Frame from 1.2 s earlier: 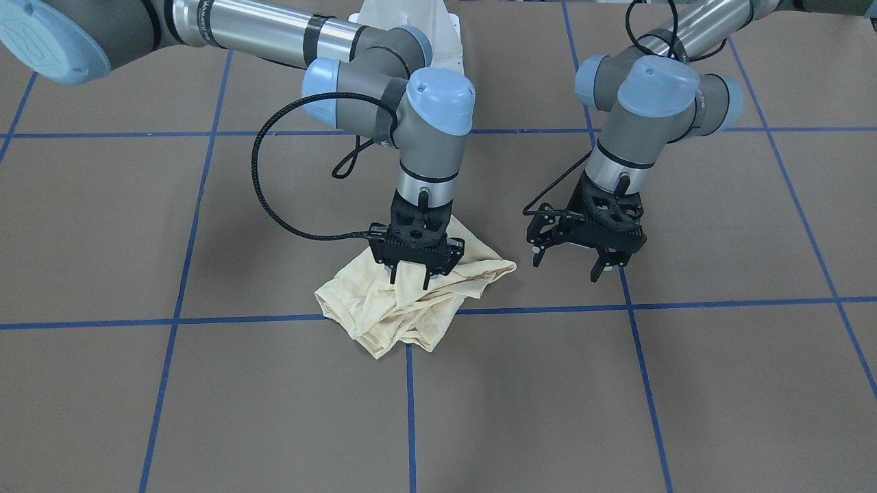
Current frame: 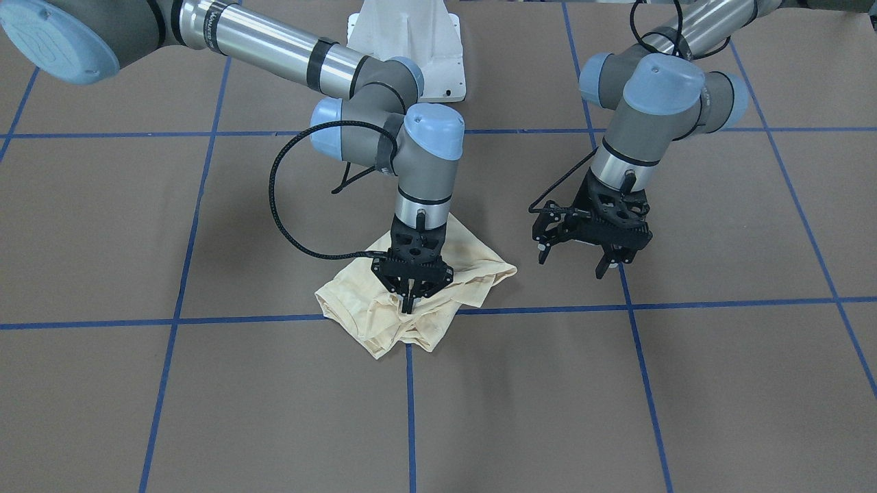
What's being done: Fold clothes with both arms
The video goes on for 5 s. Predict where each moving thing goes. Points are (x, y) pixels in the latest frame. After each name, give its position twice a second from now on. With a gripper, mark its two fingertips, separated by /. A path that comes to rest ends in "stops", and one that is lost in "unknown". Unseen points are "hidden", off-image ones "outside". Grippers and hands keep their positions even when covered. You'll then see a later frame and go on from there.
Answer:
robot's left gripper: (595, 276)/(543, 262) (603, 266)/(551, 252) (608, 254)/(556, 240) (693, 230)/(638, 212) outside/(819, 192) outside outside outside outside stops
robot's right gripper: (408, 308)/(403, 307) (424, 364)/(424, 364) (387, 338)/(362, 333) (206, 277)/(135, 276) outside outside outside outside stops

